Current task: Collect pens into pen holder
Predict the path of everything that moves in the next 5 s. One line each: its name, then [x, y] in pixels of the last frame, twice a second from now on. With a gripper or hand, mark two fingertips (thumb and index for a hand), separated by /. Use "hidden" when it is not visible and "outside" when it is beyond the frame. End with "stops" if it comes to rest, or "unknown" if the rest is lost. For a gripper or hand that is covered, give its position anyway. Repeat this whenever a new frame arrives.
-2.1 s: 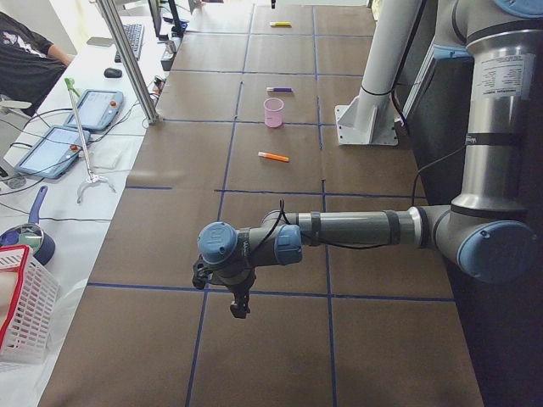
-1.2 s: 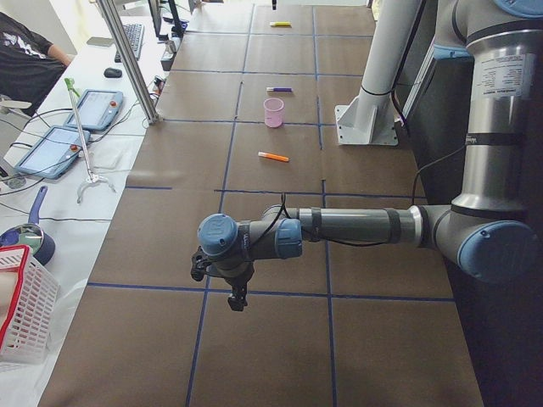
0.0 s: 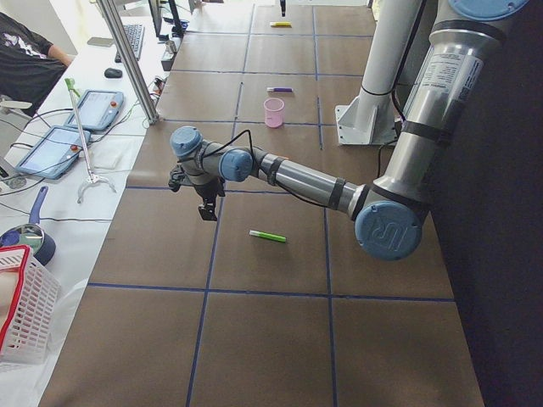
green pen: [268, 236] [268, 236] [268, 236] [268, 236] [268, 236] [268, 236] [268, 236] [268, 235] [265, 231] [262, 227] [259, 224]
robot's left gripper: [215, 220]/[223, 198] [223, 226]/[232, 205] [239, 241]/[249, 221] [246, 243]/[255, 224] [249, 244]/[258, 225] [251, 246]/[260, 227] [253, 243]/[259, 229] [255, 239]/[257, 233] [255, 236]/[256, 232] [251, 229]/[253, 225] [247, 222]/[249, 218]

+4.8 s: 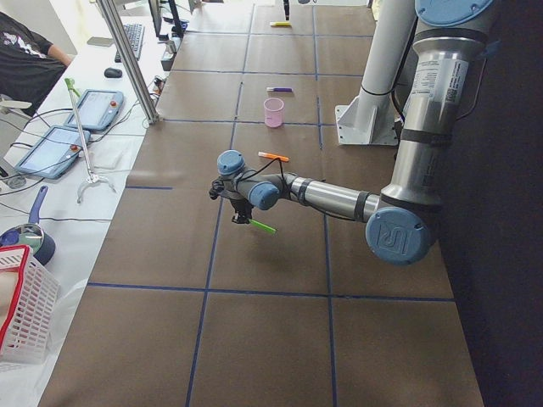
green pen: [260, 225] [259, 223] [255, 212] [244, 176] [235, 141] [237, 112] [248, 105] [258, 98] [265, 95] [268, 99] [271, 104]
robot's left gripper: [247, 223]/[249, 220] [246, 220]/[248, 217] [245, 217]/[248, 214] [233, 189]/[236, 186] [223, 134]/[225, 131] [224, 107]/[226, 104] [235, 98]/[236, 95] [243, 90]/[245, 86] [258, 84]/[259, 81] [254, 81]/[257, 78] [253, 89]/[255, 86]
robot's right gripper: [287, 23]/[286, 15] [282, 26]/[281, 19] [279, 29]/[278, 21] stops

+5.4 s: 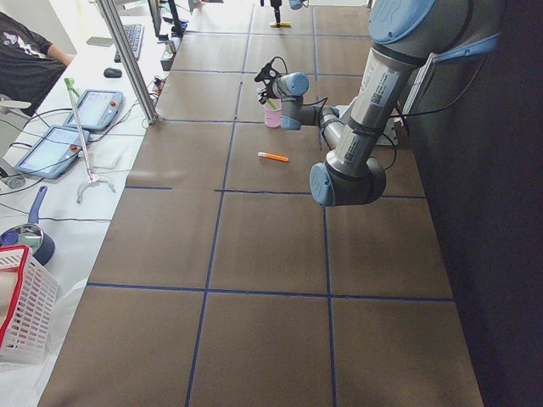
yellow pen: [280, 24] [280, 24] [280, 24] [280, 24] [280, 24] [280, 24] [279, 24] [278, 24] [272, 21] [265, 17] [260, 15]
robot's left gripper: [260, 95]/[262, 92] [262, 95]/[265, 91] [257, 96]/[268, 81] [244, 103]/[256, 88] [237, 116]/[247, 99] [234, 123]/[241, 106] [234, 124]/[241, 107] [236, 131]/[243, 113] [246, 143]/[254, 128] [258, 155]/[269, 142] [260, 162]/[271, 149]
robot's right gripper: [278, 29]/[277, 22] [278, 29]/[277, 22] [278, 29]/[277, 22] [279, 29]/[277, 22] [279, 30]/[279, 24] [279, 29]/[279, 26] [278, 28]/[278, 27] [276, 28]/[276, 26] [270, 25]/[270, 24] [262, 21]/[262, 20] [257, 16]/[256, 15]

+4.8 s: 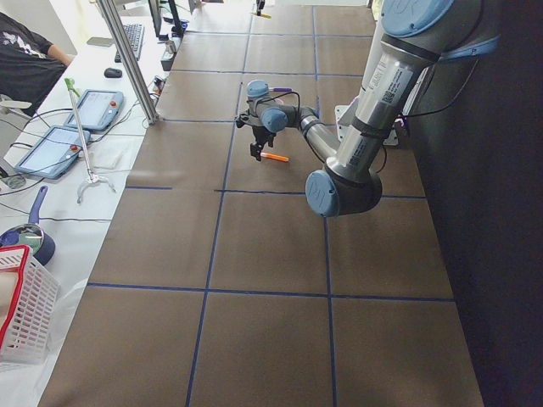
yellow pen: [260, 14] [259, 16] [254, 26] [248, 35] [251, 49] [255, 63] [257, 74] [260, 83] [262, 92] hidden hidden
robot's right gripper: [258, 17]/[257, 16] [255, 18]/[255, 17] [249, 27]/[248, 26] [244, 37]/[244, 37] [251, 61]/[251, 60] [252, 66]/[252, 65] [255, 74]/[254, 73] [259, 85]/[259, 83] [259, 94]/[259, 93] [262, 97]/[261, 95] [266, 94]/[264, 86]

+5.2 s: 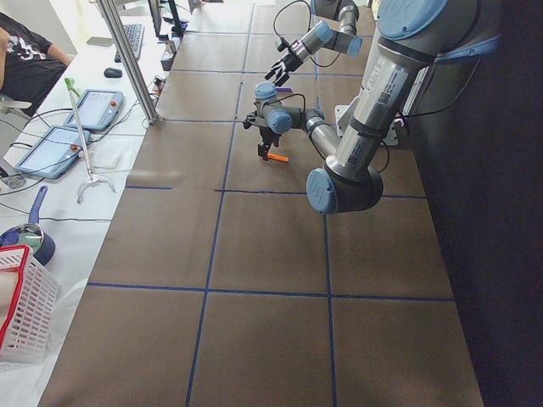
orange pen: [273, 156] [273, 156] [272, 155] [269, 152] [261, 136] [248, 110] [244, 91] [242, 74] [249, 73] [255, 83] [261, 93]
hand on the left: outside outside [49, 86]/[54, 88] [47, 90]/[51, 93] [46, 92]/[49, 96] [46, 92]/[49, 96] [46, 83]/[51, 85] [46, 72]/[53, 71] [54, 75]/[63, 74] stops
robot's left gripper: [266, 161]/[276, 148] [267, 160]/[275, 150] [270, 158]/[273, 155] [270, 157]/[272, 154] [257, 142]/[259, 139] [245, 112]/[247, 109] [237, 88]/[238, 85] [236, 73]/[237, 69] [245, 73]/[246, 69] [254, 81]/[256, 77] [260, 93]/[261, 90]
robot's right gripper: [267, 90]/[265, 80] [264, 81]/[263, 71] [262, 79]/[260, 68] [260, 77]/[259, 67] [264, 77]/[263, 66] [272, 83]/[272, 72] [276, 86]/[276, 74] [277, 88]/[278, 77] [275, 92]/[275, 81] stops

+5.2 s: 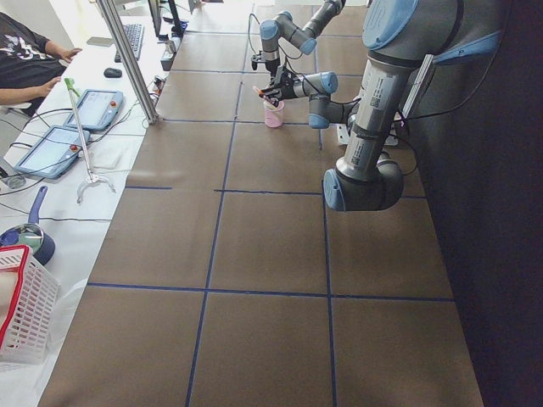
orange pen: [264, 97] [268, 100] [272, 102] [273, 108] hidden hidden hidden hidden hidden hidden [274, 110]
robot's left gripper: [260, 97]/[261, 93] [267, 101]/[268, 98] [269, 102]/[270, 99] [269, 101]/[272, 92] [267, 90]/[275, 74] [248, 105]/[257, 90] [229, 126]/[238, 110] [220, 137]/[229, 120] [213, 149]/[222, 130] [199, 193]/[209, 172] [196, 258]/[209, 234]

